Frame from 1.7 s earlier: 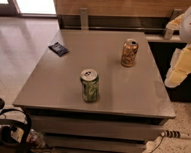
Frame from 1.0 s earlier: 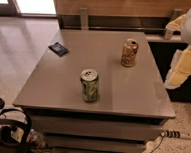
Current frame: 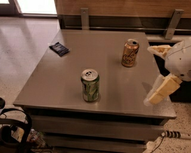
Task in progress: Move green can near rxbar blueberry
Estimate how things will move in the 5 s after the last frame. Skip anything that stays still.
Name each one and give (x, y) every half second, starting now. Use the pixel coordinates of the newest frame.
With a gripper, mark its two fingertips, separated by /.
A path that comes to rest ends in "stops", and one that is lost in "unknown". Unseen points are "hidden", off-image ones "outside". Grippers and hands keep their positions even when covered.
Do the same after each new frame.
green soda can: (90, 85) (90, 85) (90, 85) (90, 85) (90, 85) (90, 85) (90, 86) (90, 86) (88, 87) (84, 82) (75, 67)
robot gripper: (148, 49)/(146, 103) (134, 53)/(132, 104) (126, 54)/(125, 104) (122, 55)/(119, 103) (114, 58)/(111, 105) (104, 63)/(102, 108) (95, 68)/(92, 104) (88, 73)/(84, 99) (87, 76)/(82, 96) (83, 71)/(79, 91) (73, 57)/(68, 73)

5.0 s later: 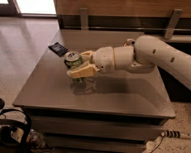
green soda can: (75, 67) (69, 51) (64, 35) (68, 29) (72, 25) (74, 25) (70, 26) (66, 27) (66, 29) (66, 31) (68, 34)
robot gripper: (73, 57)/(68, 73) (68, 42)/(62, 56) (62, 26)/(55, 38) (67, 21)/(60, 31) (70, 19)/(64, 26) (72, 19)/(65, 25) (68, 20)/(62, 26) (65, 22)/(58, 27) (64, 23)/(58, 29) (65, 25)/(58, 30) (67, 28)/(61, 33)

